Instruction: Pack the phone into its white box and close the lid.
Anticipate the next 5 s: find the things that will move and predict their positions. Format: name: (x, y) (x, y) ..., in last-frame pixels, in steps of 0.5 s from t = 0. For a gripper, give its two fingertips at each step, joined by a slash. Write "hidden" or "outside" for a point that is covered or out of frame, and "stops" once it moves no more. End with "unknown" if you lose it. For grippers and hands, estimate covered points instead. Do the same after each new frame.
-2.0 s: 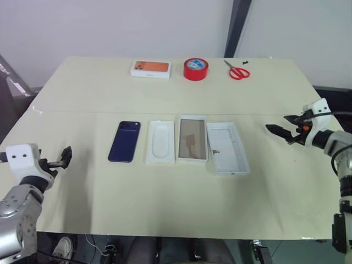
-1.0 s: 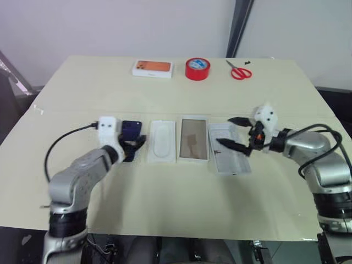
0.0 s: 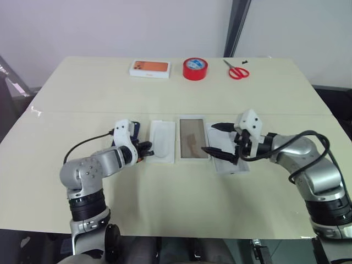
white insert tray: (162, 141) (161, 122) (188, 133) (193, 137) (195, 137) (195, 137) (193, 138) (187, 140) (180, 143) (178, 145) (178, 145)
white box base: (194, 138) (194, 138) (194, 138) (194, 138) (194, 138) (194, 138) (193, 139) (186, 141) (180, 144) (178, 146) (178, 146)
left gripper: (152, 144)/(154, 153) (151, 124)/(151, 133) (178, 132)/(180, 140) (183, 125)/(179, 130) (149, 141)/(133, 135) (154, 158)/(141, 147) (153, 159)/(140, 148) (145, 162)/(133, 151) (137, 164)/(126, 153) (115, 144)/(99, 140) (112, 135)/(106, 138)
right gripper: (201, 148)/(211, 126) (199, 153)/(208, 131) (203, 153)/(213, 131) (201, 143)/(210, 125) (193, 131)/(191, 127) (188, 134)/(189, 130) (185, 137)/(185, 134) (180, 151)/(181, 148) (175, 165)/(176, 162) (157, 148)/(160, 137) (147, 145)/(148, 140)

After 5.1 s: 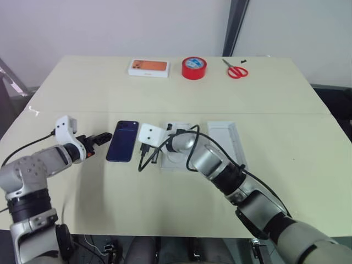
dark blue phone: (125, 141) (131, 141) (136, 141) (135, 141) (143, 137) (172, 135) (170, 139) (168, 143) stops
left gripper: (112, 134)/(109, 139) (133, 139)/(126, 143) (141, 145)/(135, 149) (137, 148)/(134, 153) (138, 144)/(138, 149) (167, 141)/(165, 145) (164, 140)/(156, 140) (161, 139)/(148, 135) (155, 136)/(147, 134) (136, 134)/(134, 137) (123, 145)/(122, 148)
right gripper: (145, 146)/(146, 142) (143, 147)/(144, 143) (147, 147)/(148, 144) (147, 147)/(147, 143) (153, 142)/(154, 139) (182, 140)/(183, 137) (188, 138)/(188, 136) (194, 136)/(194, 134) (194, 136)/(195, 134) (186, 138)/(187, 136) (155, 141)/(156, 138)

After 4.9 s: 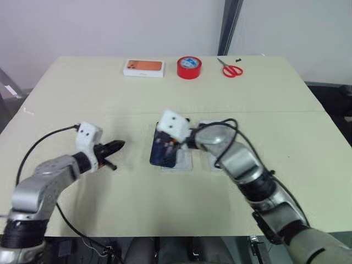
dark blue phone: (168, 144) (166, 145) (174, 146) (176, 146) (178, 146) (179, 146) (194, 156) (215, 166) (213, 167) stops
white box base: (179, 147) (179, 147) (179, 147) (179, 147) (179, 147) (179, 147) (194, 157) (215, 166) (214, 167) stops
white box lid with blue phone picture: (228, 148) (228, 148) (228, 148) (228, 148) (228, 148) (228, 148) (234, 148) (244, 147) (244, 146) stops
left gripper: (125, 142)/(123, 145) (117, 157)/(116, 159) (121, 155)/(120, 157) (135, 150)/(133, 152) (148, 146)/(147, 148) (163, 142)/(161, 144) (178, 152)/(177, 154) (197, 163)/(196, 165) (196, 164)/(195, 166) (183, 162)/(182, 163) (171, 160)/(170, 162)
right gripper: (157, 141)/(157, 137) (150, 142)/(151, 140) (158, 145)/(159, 142) (171, 145)/(171, 142) (183, 144)/(183, 141) (193, 144)/(193, 141) (207, 157)/(208, 154) (227, 163)/(227, 160) (228, 163)/(228, 160) (231, 164)/(233, 157) (234, 158)/(237, 154)

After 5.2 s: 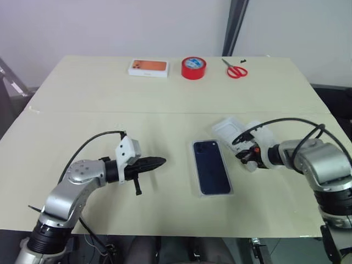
white box lid with blue phone picture: (242, 143) (209, 142) (181, 149) (178, 148) (191, 158) (195, 161) (200, 164) (211, 165) (218, 167) stops
left gripper: (166, 160)/(165, 162) (163, 151)/(162, 153) (162, 142)/(161, 144) (168, 144)/(167, 146) (184, 149)/(182, 151) (180, 153)/(179, 155) (177, 157)/(176, 160) (192, 163)/(191, 165) (198, 165)/(197, 166) (198, 163)/(196, 165) (199, 158)/(198, 160)
right gripper: (235, 156)/(239, 153) (203, 152)/(209, 155) (174, 157)/(181, 162) (173, 151)/(179, 156) (190, 147)/(194, 151) (207, 152)/(209, 153) (223, 157)/(224, 155) (228, 161)/(228, 158) (232, 162)/(233, 160) (233, 162)/(234, 160) (235, 164)/(235, 161)

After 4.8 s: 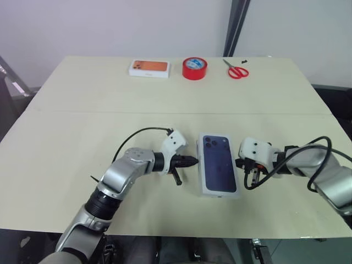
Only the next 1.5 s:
left gripper: (199, 160)/(197, 162) (200, 155)/(199, 157) (201, 151)/(200, 152) (202, 145)/(201, 146)
right gripper: (235, 162)/(235, 160) (234, 166)/(235, 164) (234, 169)/(235, 167) (229, 175)/(230, 174)

